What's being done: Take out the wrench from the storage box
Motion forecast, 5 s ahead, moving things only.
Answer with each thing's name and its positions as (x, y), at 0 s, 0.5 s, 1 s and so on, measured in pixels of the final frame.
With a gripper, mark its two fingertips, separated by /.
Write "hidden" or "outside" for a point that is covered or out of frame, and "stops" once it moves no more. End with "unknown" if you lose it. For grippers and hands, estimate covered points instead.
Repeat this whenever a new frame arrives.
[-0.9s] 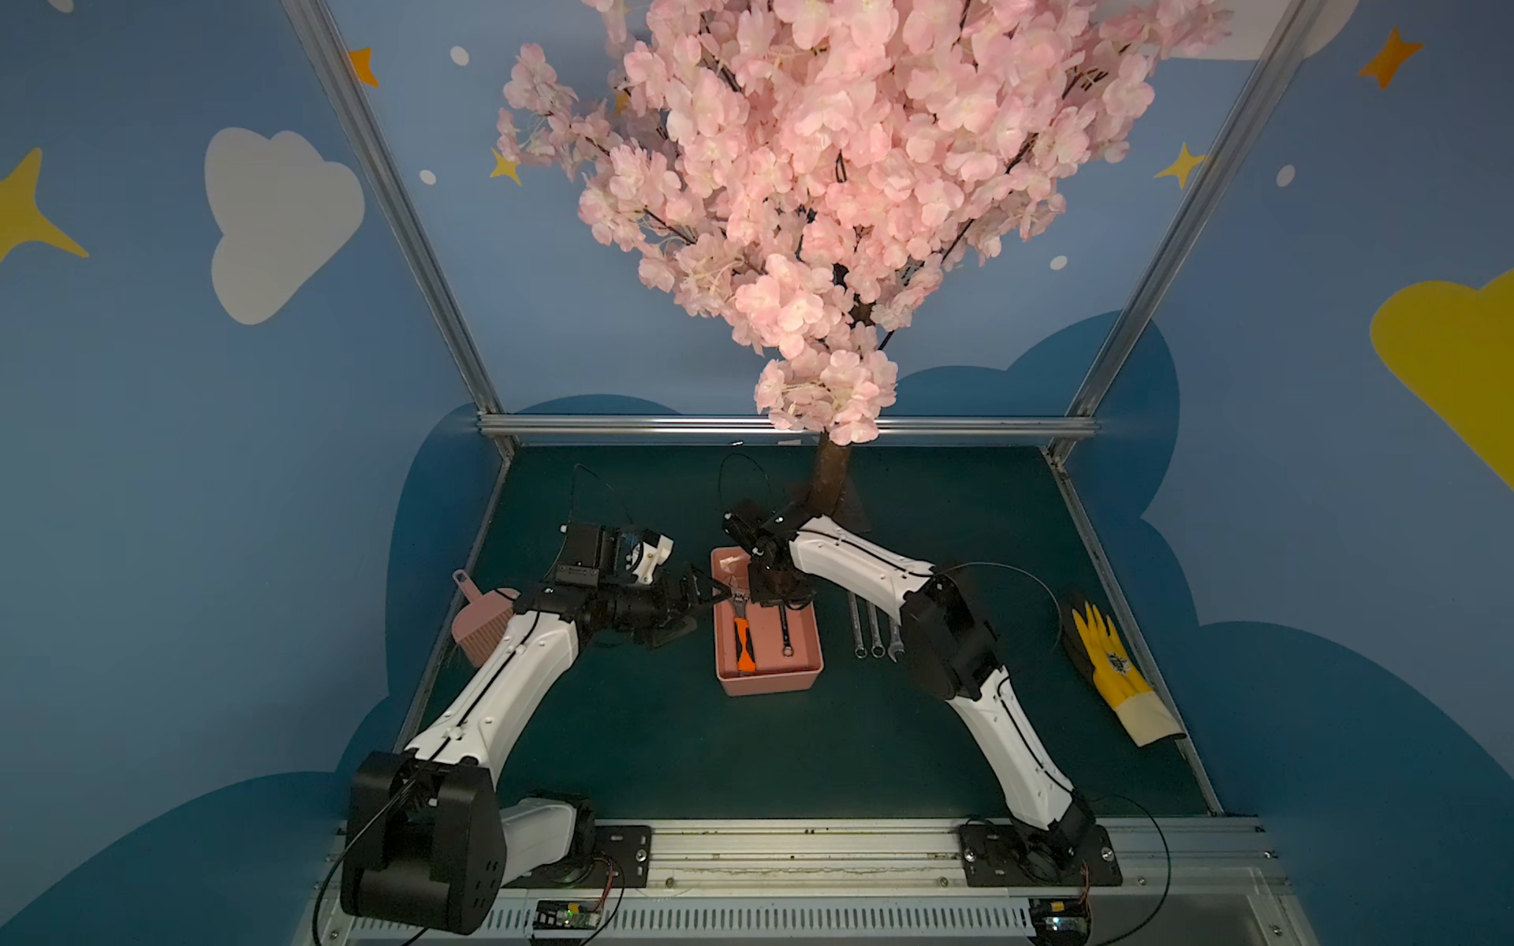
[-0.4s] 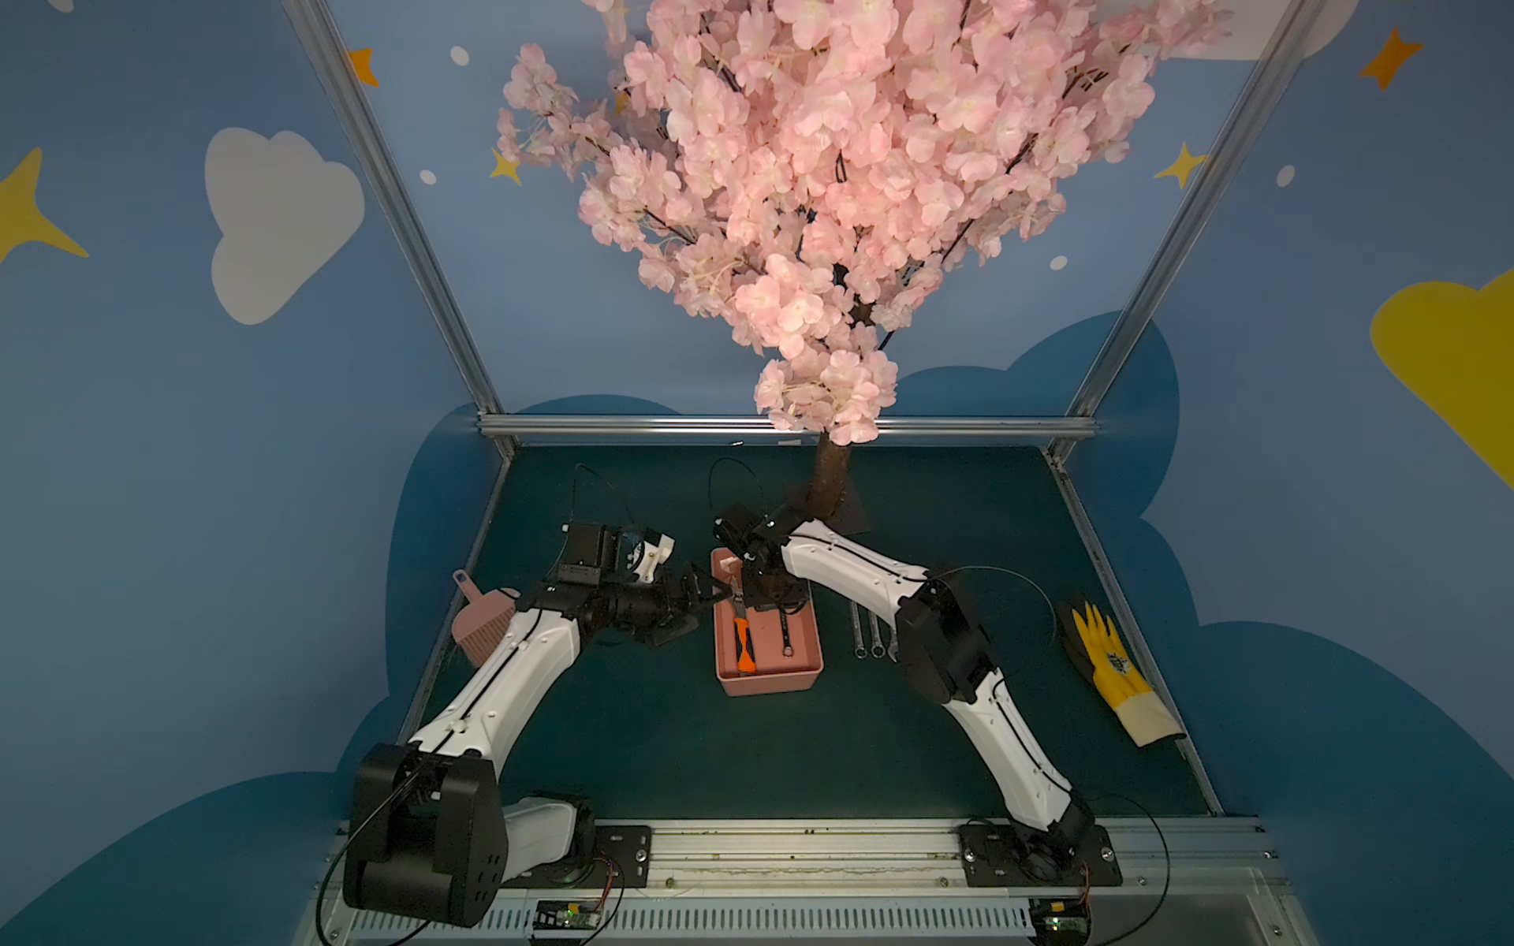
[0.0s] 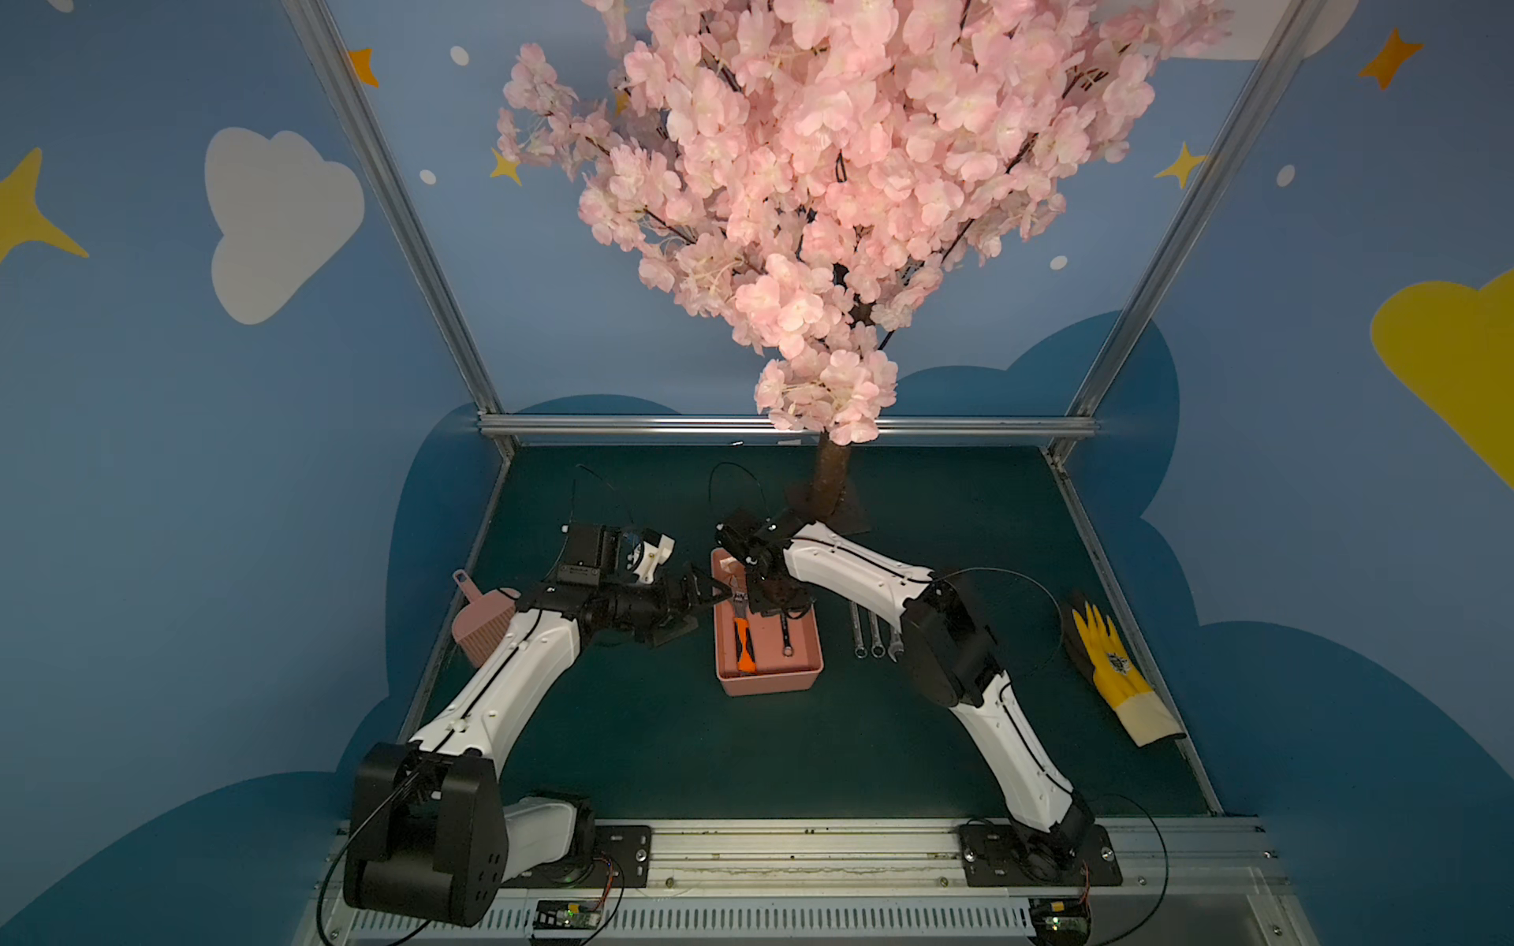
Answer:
small silver wrench: (783, 617) (783, 617) (778, 615) (781, 615) (809, 602) (838, 590) (887, 598) (938, 607) stops
robot's left gripper: (698, 622)/(730, 593) (698, 625)/(729, 597) (698, 625)/(729, 596) (698, 625)/(729, 597) (698, 619)/(729, 592) (734, 612)/(768, 588) (741, 608)/(777, 586) (740, 610)/(778, 587) (740, 609)/(783, 588) (736, 623)/(792, 617) (728, 627)/(778, 626)
robot's right gripper: (775, 611)/(790, 608) (776, 628)/(792, 626) (775, 621)/(779, 620) (776, 620)/(781, 619) (774, 595)/(779, 594) (828, 588)/(834, 587) (927, 610)/(932, 609) (938, 615)/(943, 614) (932, 612)/(950, 611) (888, 579)/(914, 578) (858, 579)/(892, 583)

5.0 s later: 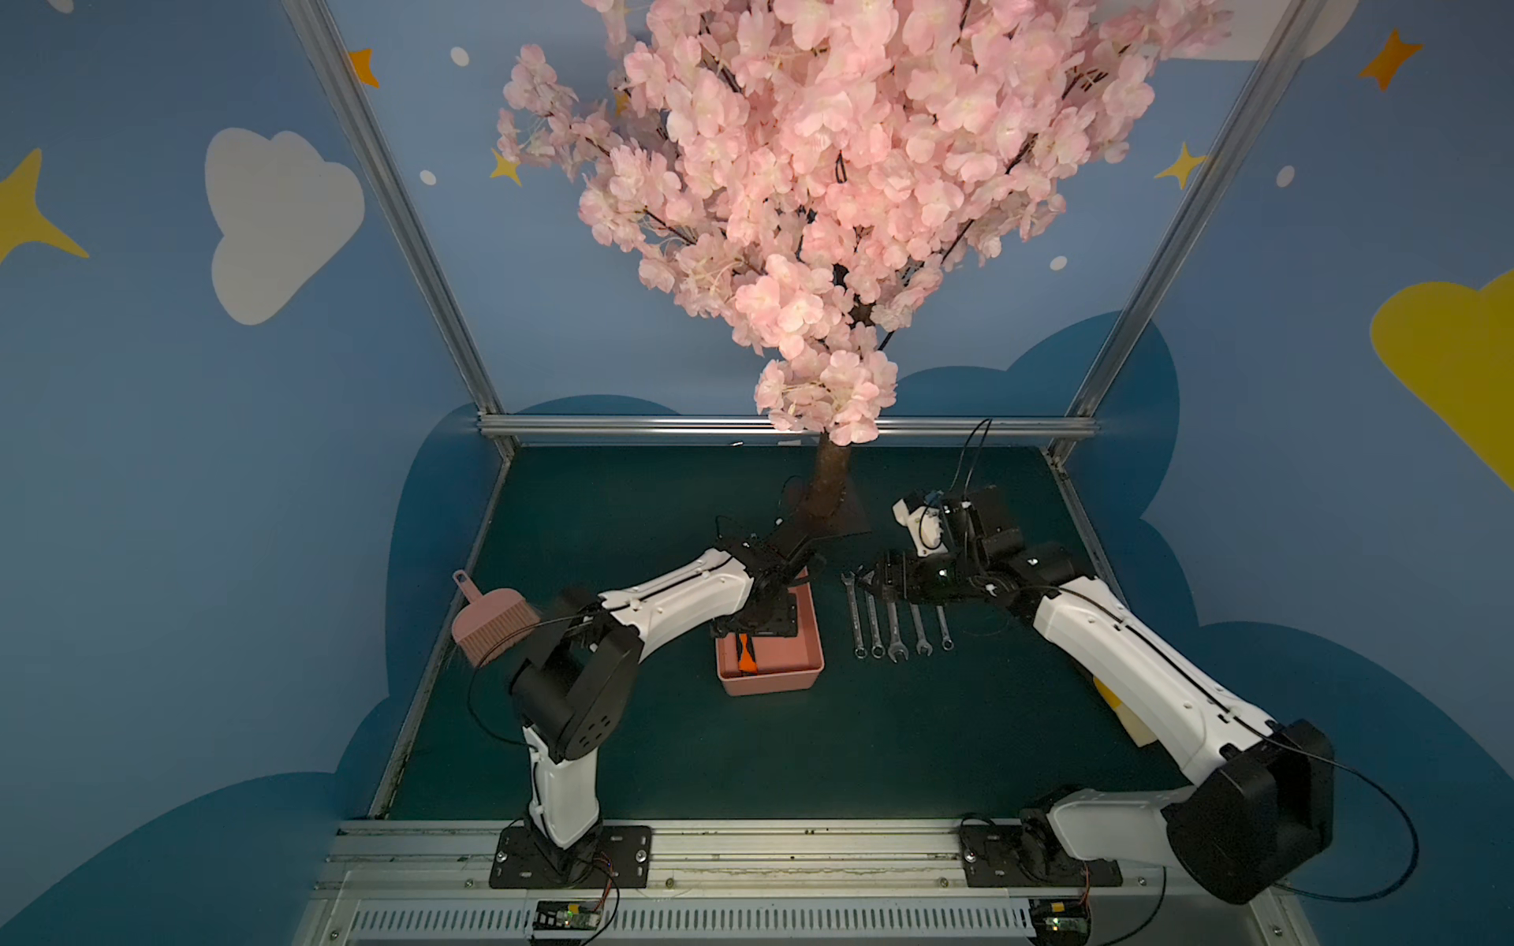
orange-handled adjustable wrench: (743, 631) (743, 632) (745, 631) (751, 626) (757, 620) (732, 608) (689, 624) (668, 637) stops
robot's left gripper: (729, 627)/(778, 626) (725, 633)/(766, 632) (743, 632)/(754, 631) (746, 632)/(757, 632) (751, 618)/(762, 618) (737, 598)/(749, 599) (666, 618)/(678, 619) (665, 637)/(676, 637) (659, 625)/(691, 626) (601, 579)/(660, 573) (577, 584)/(634, 580)
robot's right gripper: (856, 580)/(890, 583) (850, 575)/(885, 579) (858, 573)/(896, 576) (855, 573)/(897, 578) (858, 570)/(900, 576) (853, 570)/(895, 576) (828, 570)/(869, 573) (811, 573)/(854, 573) (811, 568)/(856, 569) (891, 561)/(942, 563) (974, 575)/(1033, 587)

